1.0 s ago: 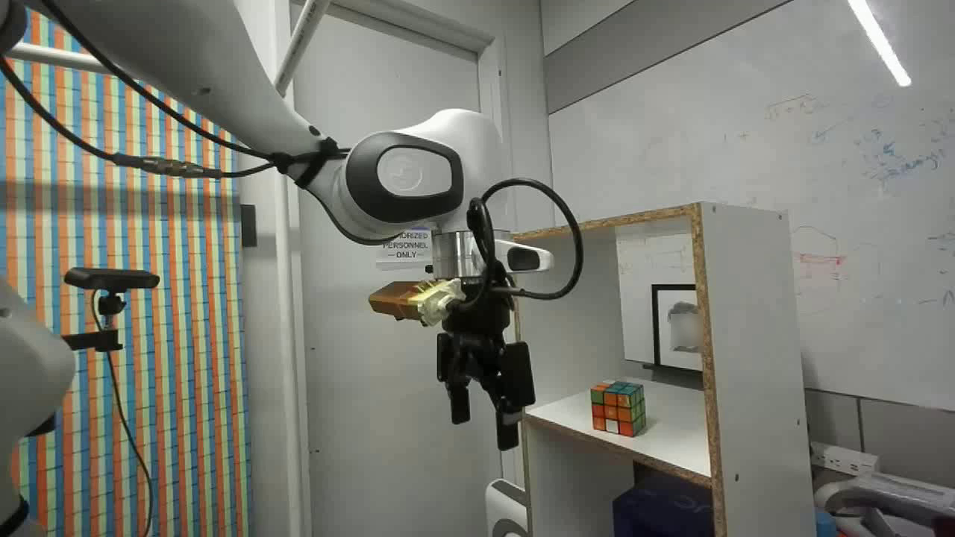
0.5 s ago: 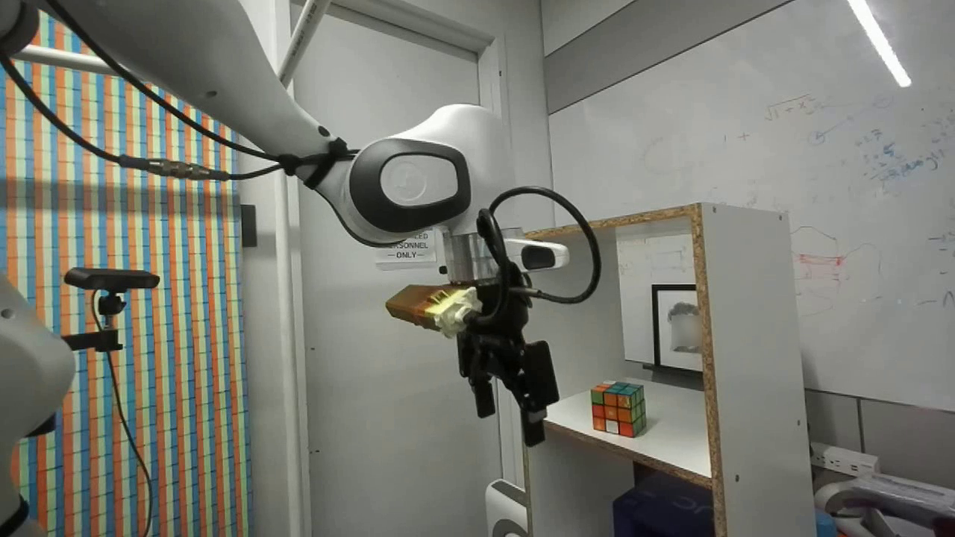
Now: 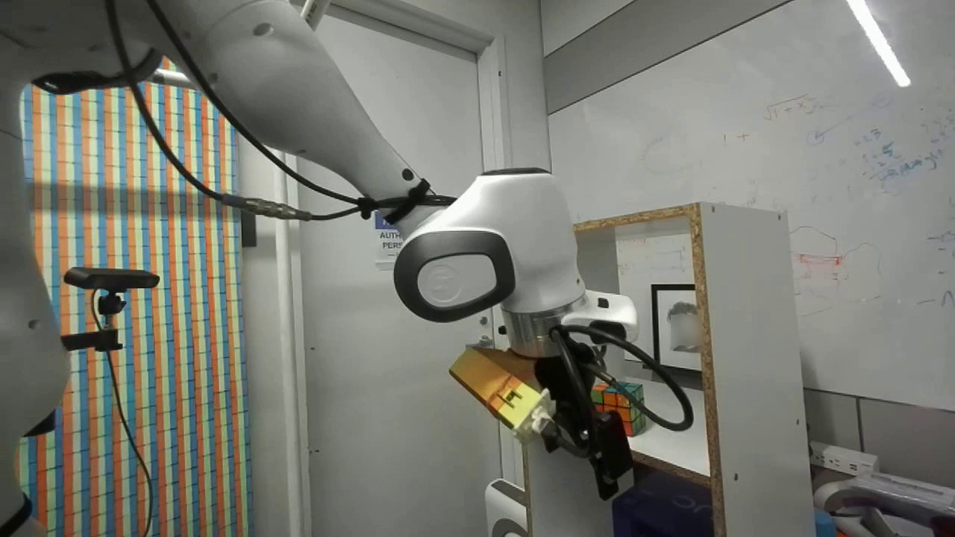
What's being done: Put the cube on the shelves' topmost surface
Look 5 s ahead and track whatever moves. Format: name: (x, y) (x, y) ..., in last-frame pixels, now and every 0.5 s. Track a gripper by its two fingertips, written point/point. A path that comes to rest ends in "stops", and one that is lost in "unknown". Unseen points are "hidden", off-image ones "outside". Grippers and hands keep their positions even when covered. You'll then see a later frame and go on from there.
Rubik's cube: (618, 409) (618, 409) (618, 409) (622, 407) (634, 398) (531, 341) (530, 172) (582, 147) (630, 192) (649, 201) (652, 201)
gripper: (605, 492)/(554, 450) (636, 452)/(583, 422) (647, 424)/(595, 400) (644, 426)/(606, 408) (665, 423)/(619, 405) (558, 380)/(518, 361) (524, 194)/(492, 186) (607, 151)/(577, 143) (650, 219)/(626, 205) (662, 232)/(633, 217) (639, 220)/(613, 208)

